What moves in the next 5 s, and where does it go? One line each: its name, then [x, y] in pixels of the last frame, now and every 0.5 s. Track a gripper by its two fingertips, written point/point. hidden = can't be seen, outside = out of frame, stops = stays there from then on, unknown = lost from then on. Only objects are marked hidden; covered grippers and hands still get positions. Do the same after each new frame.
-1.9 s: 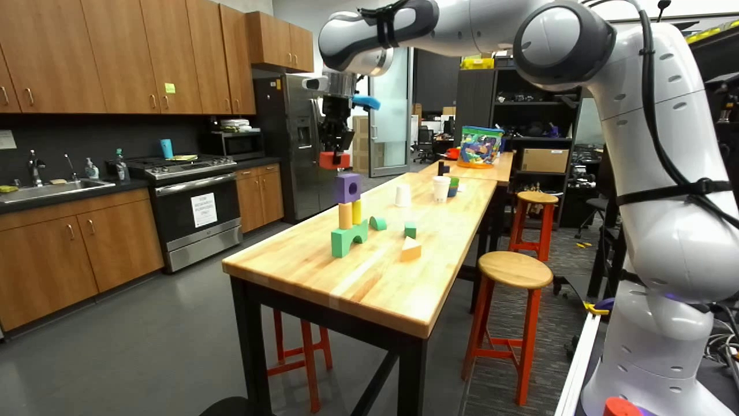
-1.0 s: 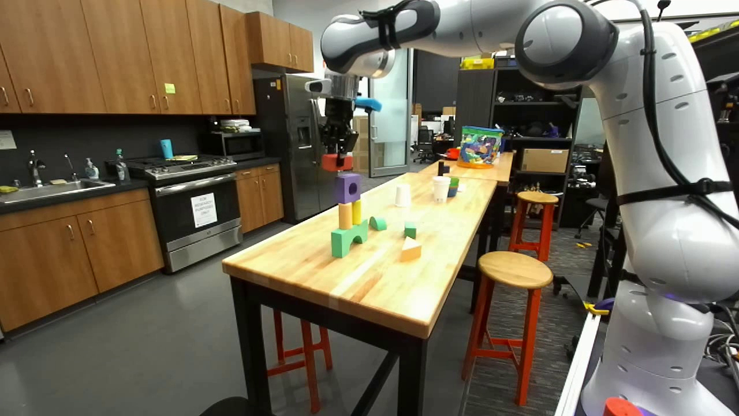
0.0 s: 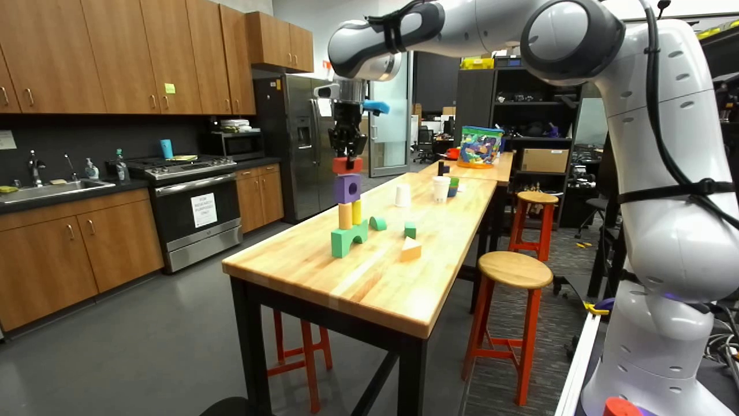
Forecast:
gripper: [341, 167]/[350, 170] [344, 167]/[353, 170] [344, 167]/[353, 170] [343, 168]/[352, 170] [343, 168]/[352, 170] [339, 164]/[356, 169] [338, 163]/[357, 168] [337, 162]/[358, 168] [344, 142]/[366, 146] [347, 115]/[369, 120] [360, 122]/[375, 129]

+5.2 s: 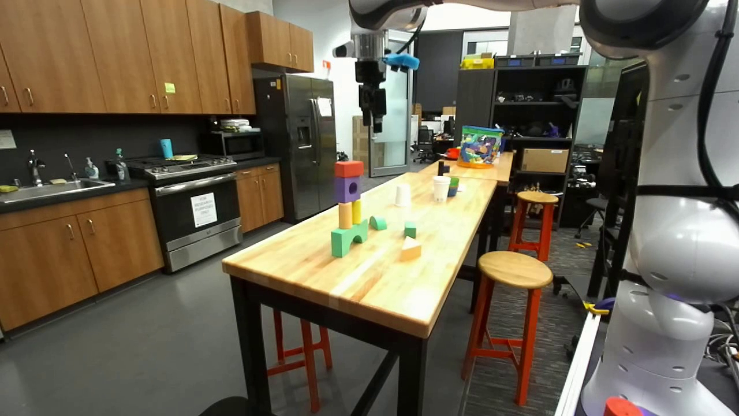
gripper: [368, 127]/[378, 134] [381, 135]/[377, 142] [379, 134]/[372, 142] [372, 142]/[357, 147] [379, 147]/[354, 151] [393, 146]/[367, 151] [396, 152]/[372, 158] [406, 155]/[383, 161] [421, 156]/[399, 163] [424, 163]/[401, 170] [422, 168]/[400, 176]

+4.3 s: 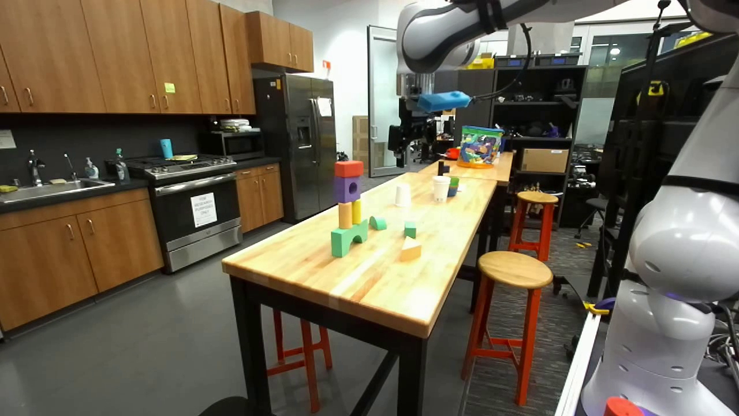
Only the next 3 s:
gripper: [423, 162]/[401, 169] [423, 165]/[401, 172] [424, 176]/[402, 185] [429, 184]/[409, 194] [429, 182]/[411, 192] [432, 181]/[417, 189] [441, 183]/[426, 192]

